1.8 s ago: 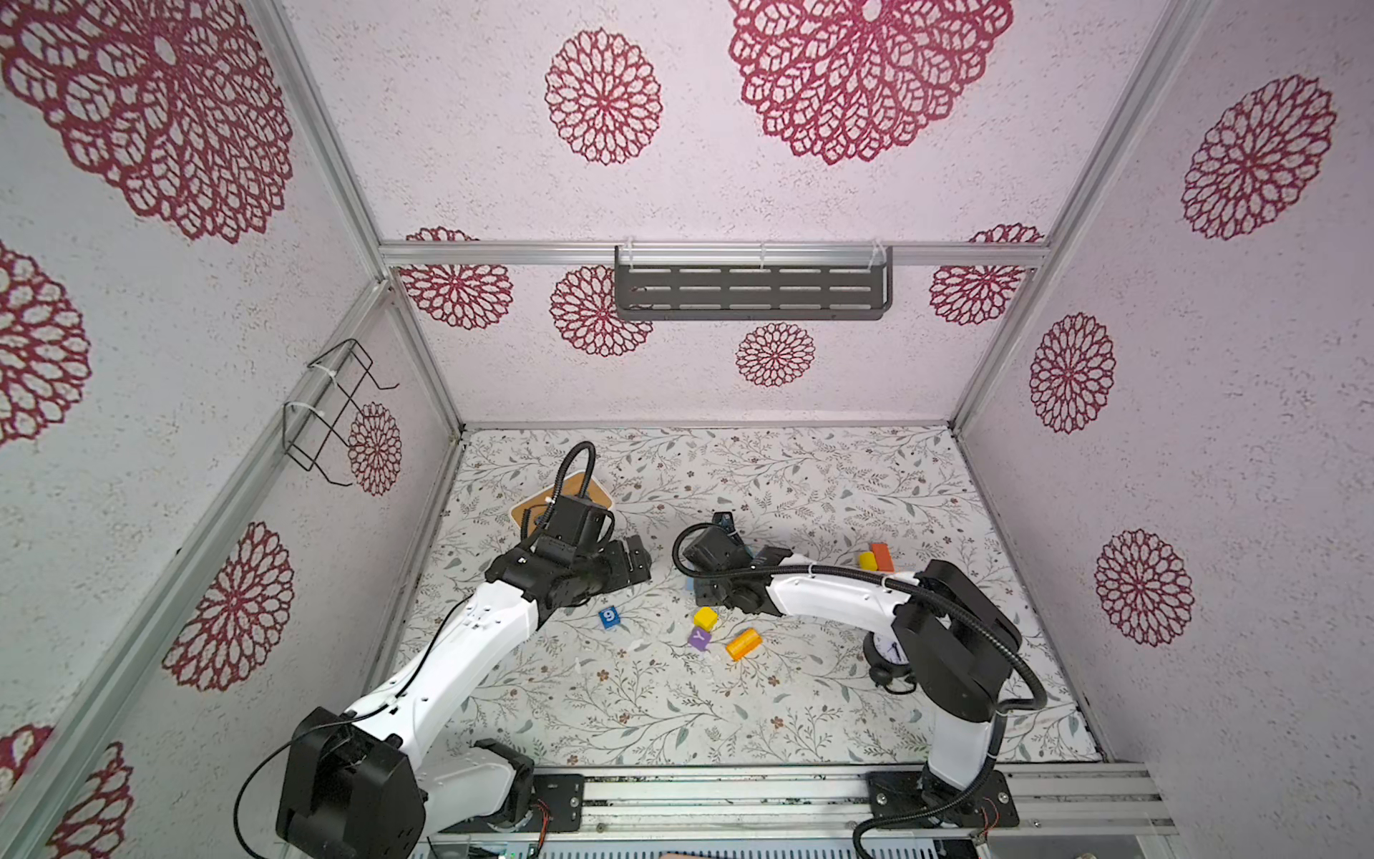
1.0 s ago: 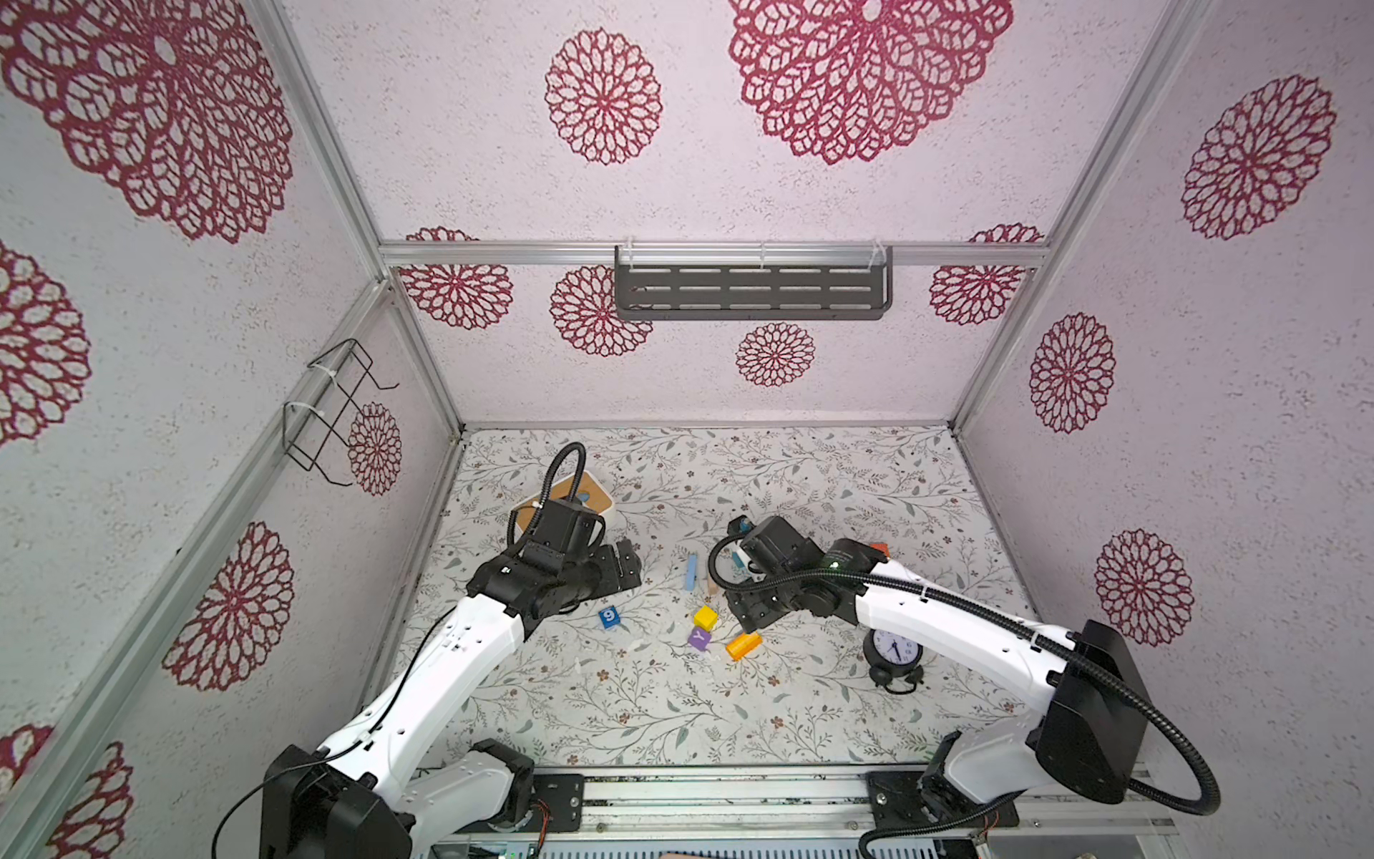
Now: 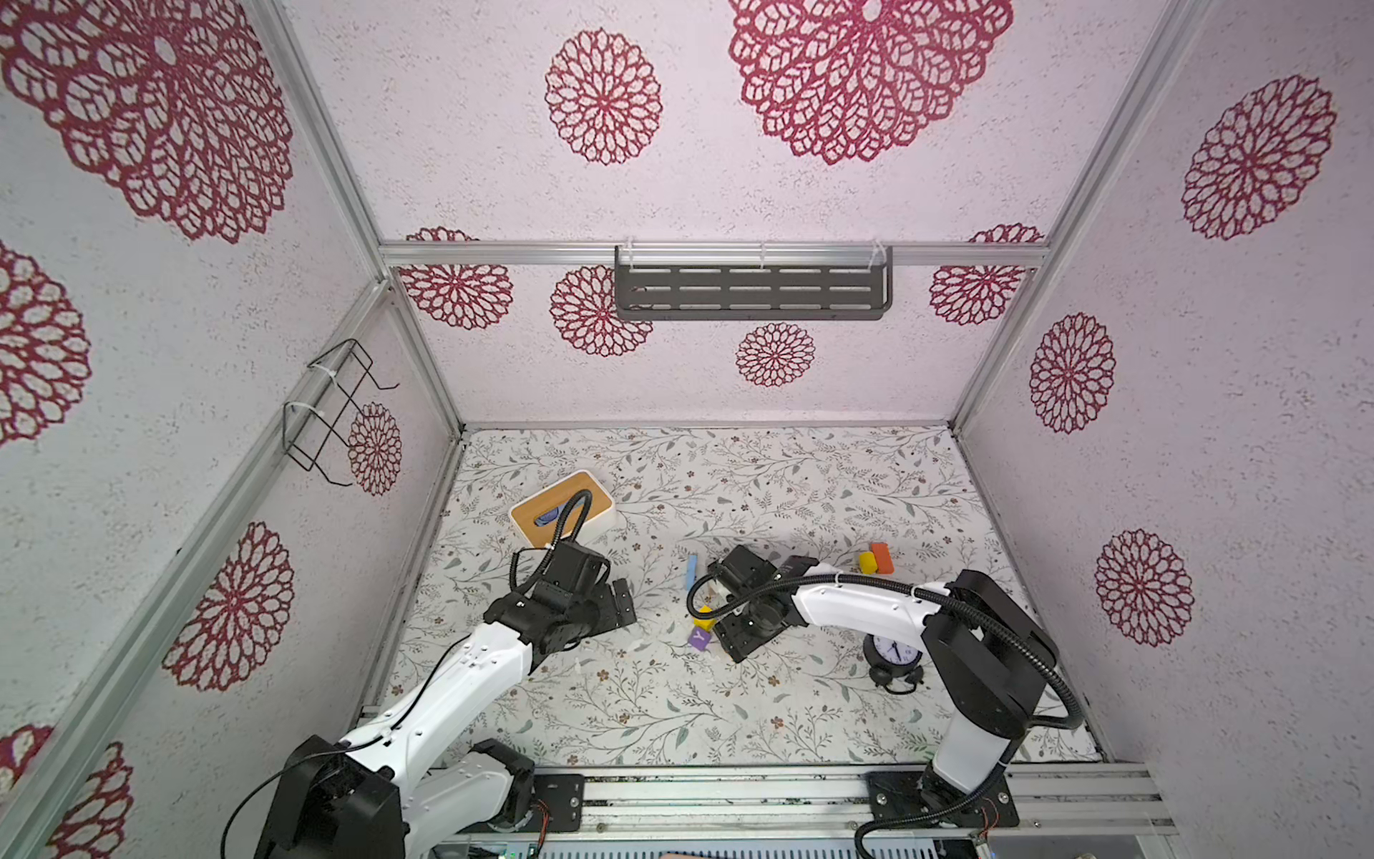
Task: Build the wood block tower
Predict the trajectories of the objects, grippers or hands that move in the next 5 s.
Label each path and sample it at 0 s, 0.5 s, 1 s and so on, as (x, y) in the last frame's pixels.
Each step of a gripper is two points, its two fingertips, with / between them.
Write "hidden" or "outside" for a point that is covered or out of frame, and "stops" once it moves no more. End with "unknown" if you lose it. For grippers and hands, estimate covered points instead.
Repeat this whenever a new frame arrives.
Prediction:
robot's right gripper: (726, 648)/(759, 625) (729, 650)/(756, 633) (729, 634)/(758, 620) (706, 585)/(737, 577) (696, 563)/(727, 559) (690, 557)/(721, 555) (689, 559)/(719, 557) (686, 552)/(716, 551) (685, 552)/(715, 551) (683, 553)/(719, 551) (686, 552)/(726, 548)

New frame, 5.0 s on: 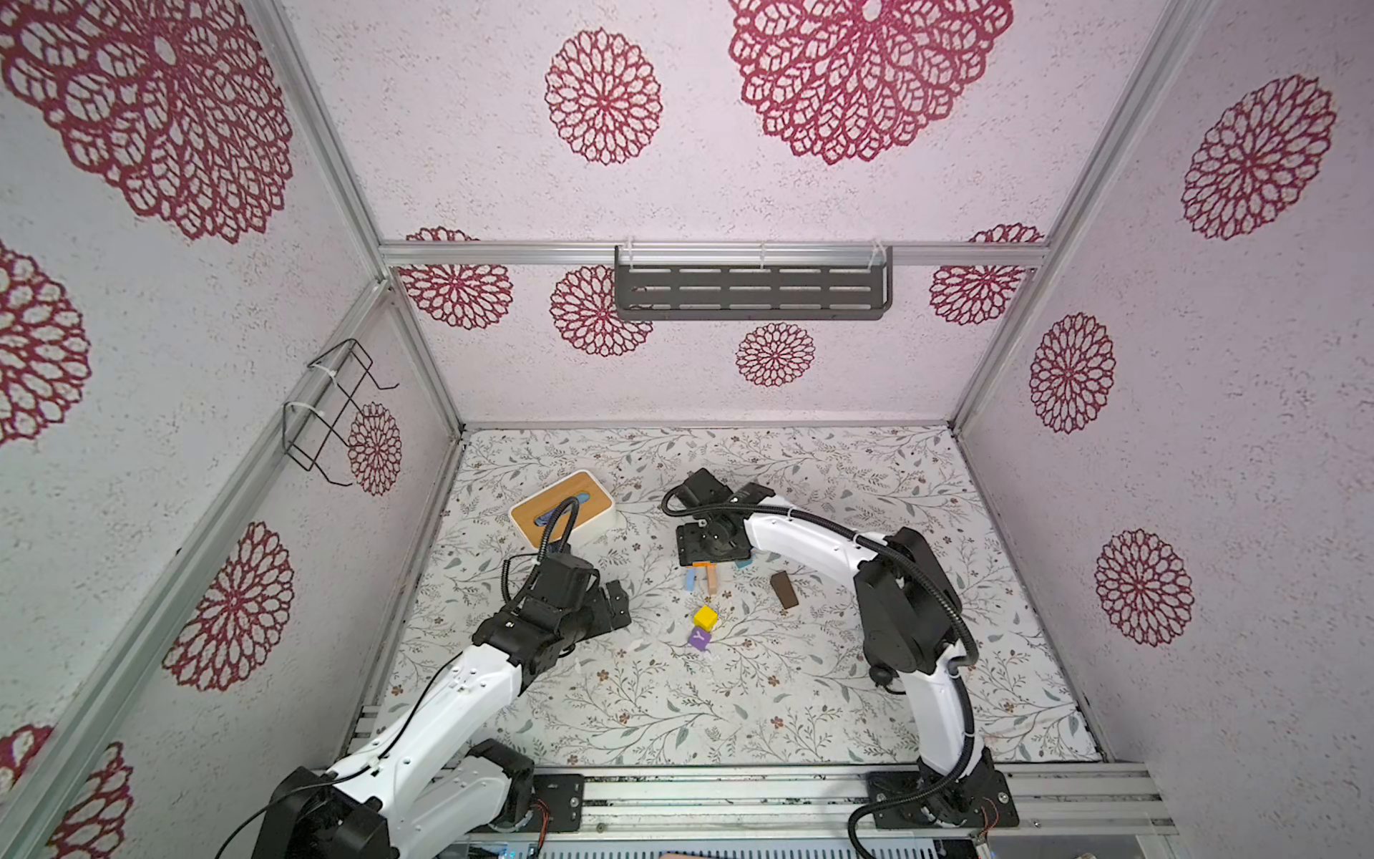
robot's left gripper: (575, 616)/(626, 598) (597, 570)/(650, 554) (638, 534)/(692, 525) (638, 541)/(692, 533) (637, 542)/(691, 533) (638, 542)/(692, 534) (638, 542)/(692, 534) (635, 542)/(690, 535) (635, 542)/(690, 534) (634, 548)/(688, 540) (625, 541)/(680, 532)
robot's right gripper: (686, 552)/(726, 548) (798, 527)/(823, 533) (893, 554)/(903, 560) (886, 562)/(888, 564) (874, 559)/(877, 561) (874, 551)/(888, 560) (871, 554)/(897, 565) (870, 559)/(895, 569) (873, 561)/(888, 567) (875, 561)/(890, 567) (863, 529)/(879, 532)

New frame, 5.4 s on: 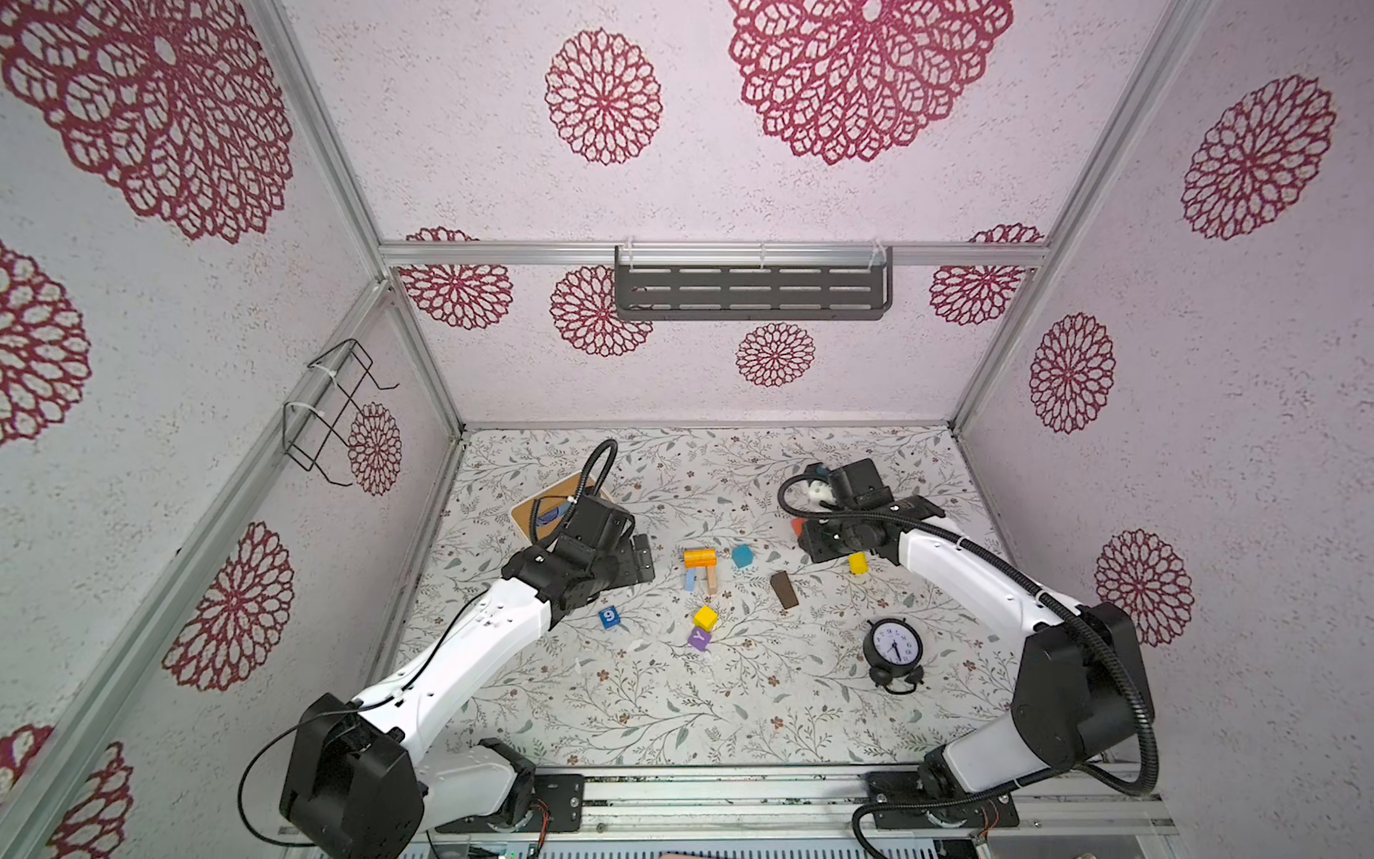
red-orange rectangular block: (801, 526) (743, 541) (712, 567) (703, 575) stops
robot's left gripper: (591, 568)/(646, 555) (565, 601)/(621, 584) (559, 610)/(613, 591) (561, 605)/(615, 585) (565, 596)/(618, 577) (568, 591)/(620, 572) (569, 588)/(622, 570) (571, 585)/(624, 567) (607, 568)/(623, 563) (643, 570)/(645, 570) (655, 571)/(657, 570)
robot's right gripper: (800, 544)/(815, 539) (744, 563)/(755, 552) (721, 589)/(726, 574) (711, 589)/(714, 574) (707, 585)/(710, 570) (708, 584)/(710, 569) (708, 587)/(712, 567) (703, 586)/(708, 566) (732, 547)/(733, 547) (748, 575)/(750, 575) (739, 578)/(740, 577)

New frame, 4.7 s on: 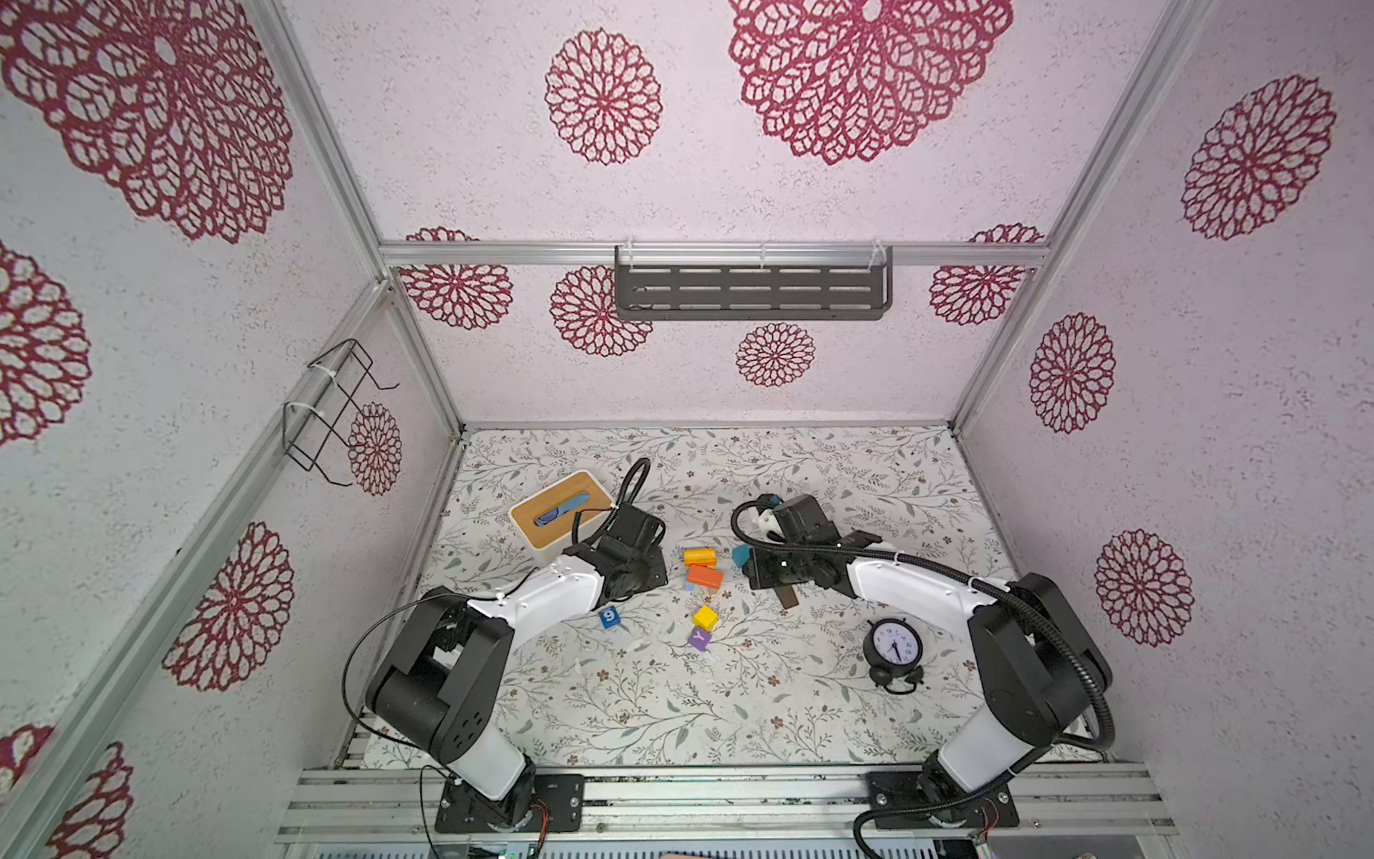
robot's left gripper: (649, 573)/(651, 572) (657, 570)/(659, 569) (659, 568)/(661, 567) (659, 568)/(661, 568) (660, 568)/(662, 567) (662, 567)/(664, 566) (661, 567)/(663, 567) (622, 556)/(664, 546) (599, 580)/(652, 567) (591, 584)/(644, 570) (583, 587)/(636, 571)
robot's right gripper: (744, 571)/(745, 571) (730, 574)/(732, 574) (722, 571)/(724, 571) (725, 571)/(726, 571) (725, 574)/(726, 574) (720, 575)/(721, 575) (716, 566)/(718, 566) (731, 553)/(747, 550) (745, 546)/(771, 539) (740, 547)/(763, 540) (738, 550)/(758, 543)

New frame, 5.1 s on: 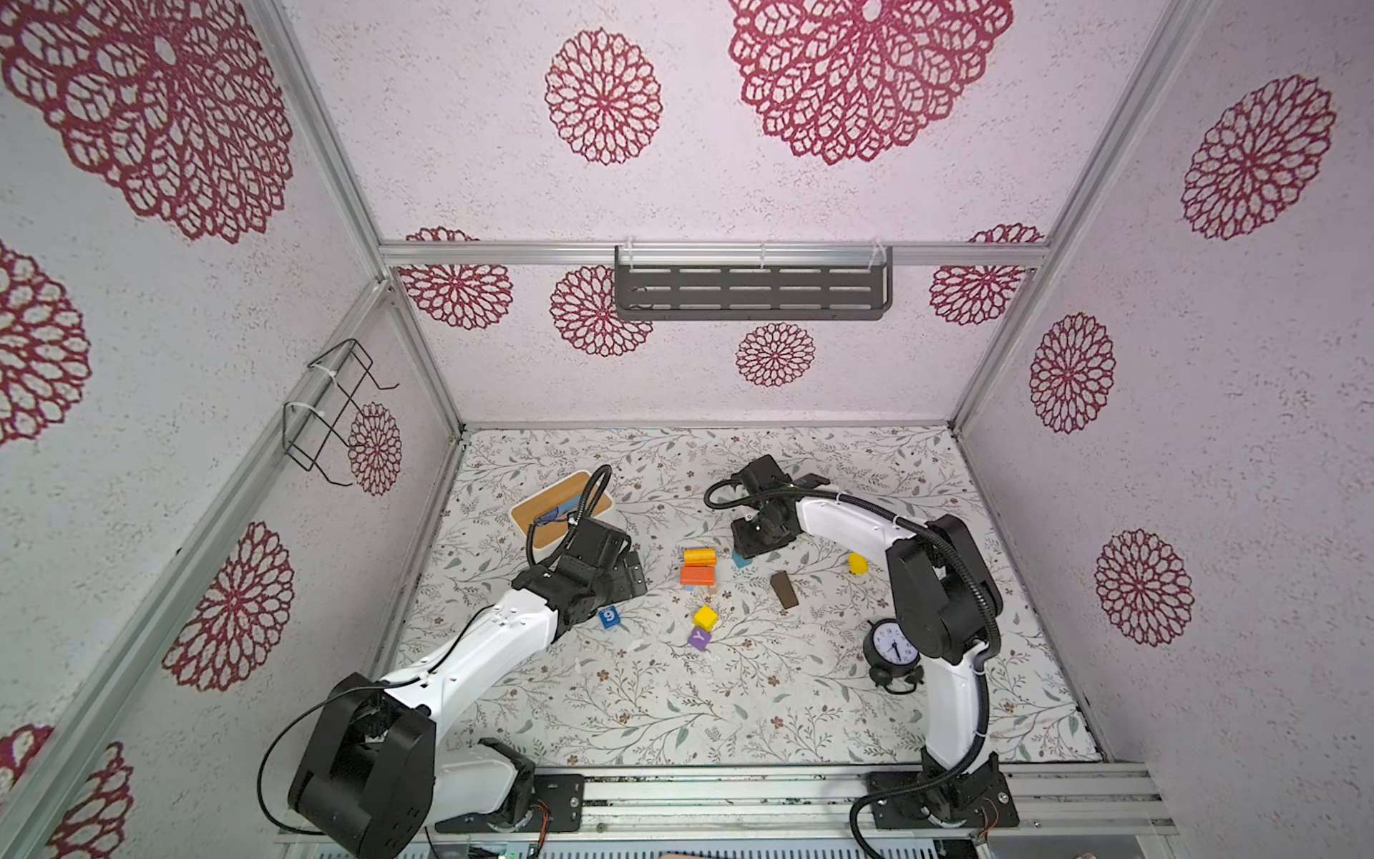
robot's left gripper: (583, 588)/(635, 572) (579, 589)/(632, 573) (579, 587)/(632, 571) (578, 594)/(631, 577) (579, 592)/(631, 575) (570, 600)/(623, 581) (558, 617)/(611, 597) stops
robot's right gripper: (738, 549)/(757, 543) (735, 548)/(753, 543) (731, 557)/(751, 550) (733, 559)/(750, 554) (739, 558)/(753, 553) (722, 543)/(737, 539) (703, 546)/(719, 544) (692, 555)/(709, 554) stops

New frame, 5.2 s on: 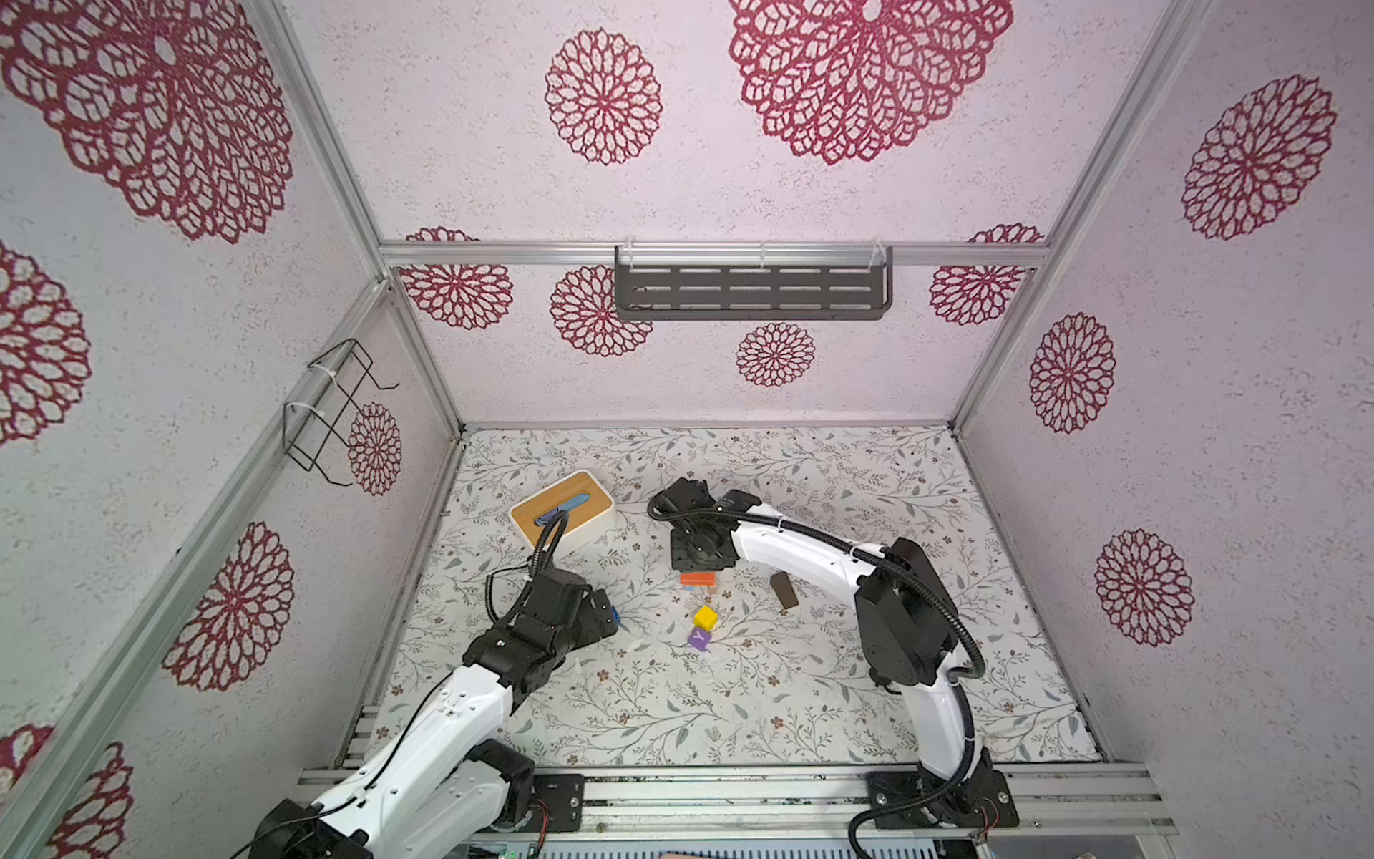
robot's left gripper: (556, 625)/(608, 605) (556, 625)/(608, 605) (555, 625)/(608, 605) (555, 625)/(608, 605) (557, 625)/(609, 606) (589, 609)/(638, 598) (667, 598)/(701, 605) (691, 606)/(717, 616) (693, 613)/(717, 623) (703, 606)/(720, 613) (717, 556)/(736, 559)
robot's right gripper: (686, 557)/(702, 557) (685, 558)/(701, 558) (683, 560)/(699, 559) (683, 559)/(700, 558) (679, 557)/(702, 555) (719, 542)/(747, 540) (782, 542)/(806, 542) stops

